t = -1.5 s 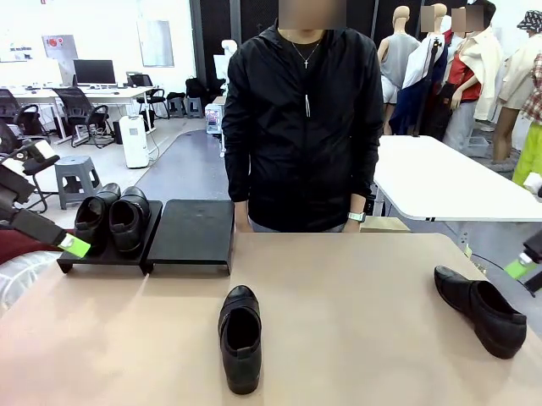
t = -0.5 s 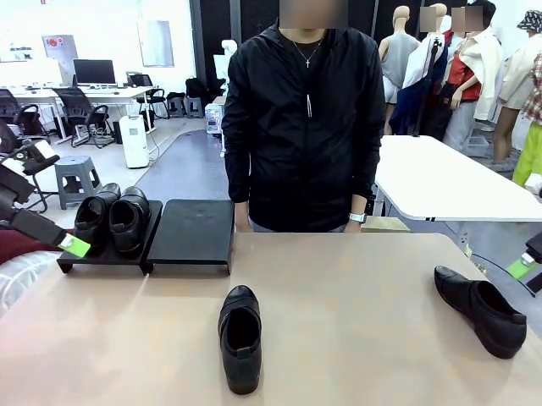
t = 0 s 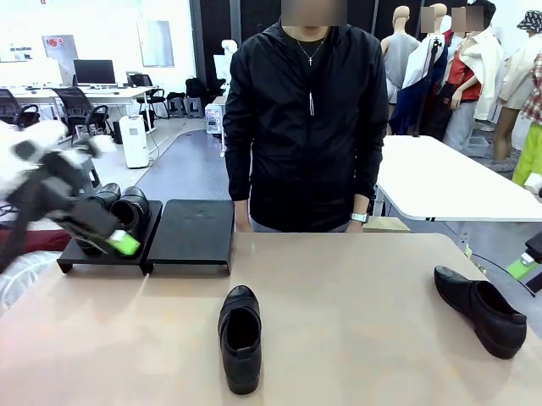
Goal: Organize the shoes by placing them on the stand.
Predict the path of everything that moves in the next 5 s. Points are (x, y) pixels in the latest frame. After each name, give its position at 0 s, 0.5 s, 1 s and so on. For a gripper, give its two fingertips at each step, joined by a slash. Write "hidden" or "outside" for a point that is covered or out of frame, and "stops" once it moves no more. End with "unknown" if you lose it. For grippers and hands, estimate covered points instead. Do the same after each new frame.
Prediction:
robot's left gripper: (120, 249)/(105, 245) (124, 249)/(107, 245) (140, 250)/(119, 249) (195, 263)/(166, 265) (216, 266)/(183, 270) (216, 266)/(183, 270) (233, 278)/(193, 282) (249, 322)/(201, 323) (279, 321)/(234, 321) (283, 341)/(240, 342) (279, 337)/(245, 338)

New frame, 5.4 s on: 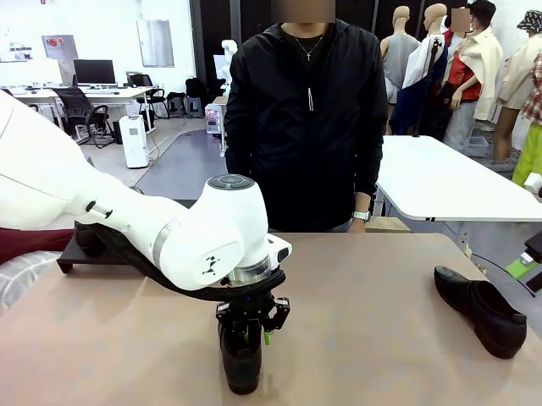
black leather shoe: (240, 338) (240, 336) (230, 313) (191, 301) (187, 294) (135, 222) (142, 218) (152, 214) (163, 214) (168, 221) (169, 224)
robot's left gripper: (269, 341)/(251, 342) (260, 336)/(258, 336) (247, 320)/(244, 320) (201, 312)/(199, 311) (199, 305)/(197, 304) (147, 219)/(146, 218) (161, 212)/(159, 212) (159, 214)/(157, 214) (179, 210)/(177, 210) (182, 225)/(179, 225) (192, 216)/(174, 213)

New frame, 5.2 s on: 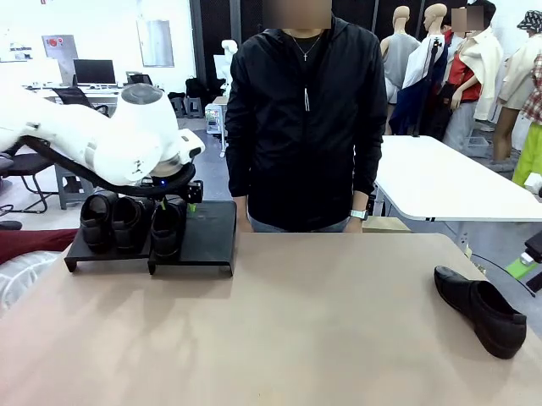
robot's left gripper: (193, 208)/(168, 205) (171, 237)/(135, 231) (120, 266)/(82, 257) (127, 267)/(89, 255) stops
robot's right gripper: (533, 291)/(512, 275) (533, 291)/(512, 275) (533, 291)/(512, 275) (533, 291)/(512, 275) (533, 291)/(512, 275) (530, 291)/(508, 277) (477, 288)/(440, 289) (485, 281)/(446, 284) (487, 297)/(447, 297) (482, 304)/(445, 302) (471, 308)/(453, 307)

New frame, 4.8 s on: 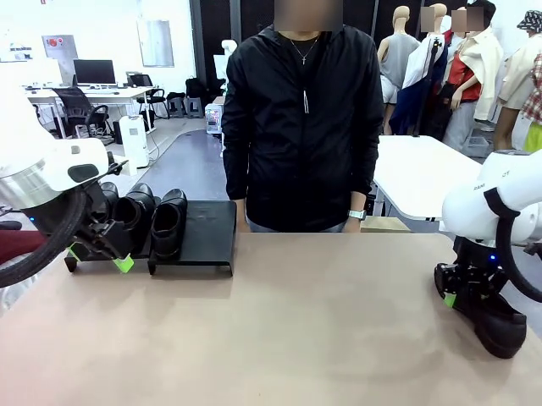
black leather shoe: (481, 310) (480, 304) (488, 292) (486, 281) (408, 289) (306, 318) (266, 339) (261, 343) stops
robot's right gripper: (475, 307)/(450, 305) (464, 308)/(460, 307) (473, 280)/(471, 280) (484, 277)/(481, 276) (387, 277)/(384, 277) (277, 313)/(274, 312) (251, 330)/(244, 328) (276, 290)/(247, 279) (466, 289)/(419, 266) (533, 296)/(496, 266) (535, 296)/(498, 266)

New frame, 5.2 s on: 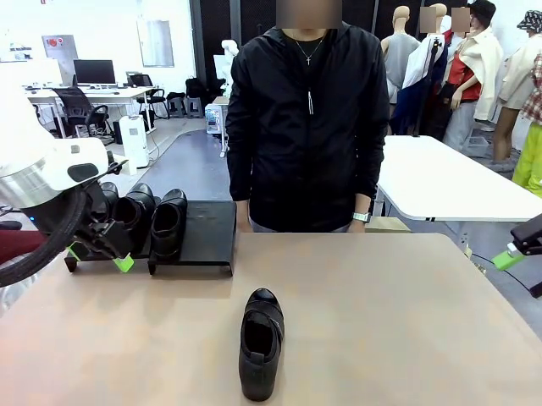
black leather shoe: (261, 343) (261, 343) (261, 343) (261, 343) (261, 343) (261, 343) (261, 343) (261, 340) (262, 338) (240, 274) (217, 244)
robot's left gripper: (127, 266)/(88, 255) (127, 266)/(88, 255) (235, 316)/(189, 308) (277, 313)/(230, 311) (260, 317)/(216, 313) (261, 335)/(219, 333) (263, 346)/(228, 344) (252, 345)/(240, 344) (247, 335)/(245, 335) (232, 263)/(230, 263) (195, 249)/(193, 249)

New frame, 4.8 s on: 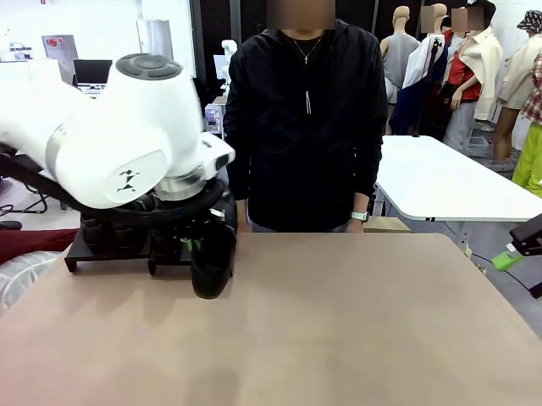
black leather shoe: (215, 242) (219, 246) (219, 235) (219, 224) (215, 221) (210, 222) stops
robot's left gripper: (198, 246)/(196, 246) (201, 251)/(199, 251) (194, 213)/(193, 213) (207, 220)/(206, 220) (204, 213)/(203, 213) (202, 216)/(198, 216) (210, 204)/(190, 204) (224, 198)/(189, 199) (153, 240)/(137, 244) (82, 249)/(69, 263) (95, 257)/(81, 267)

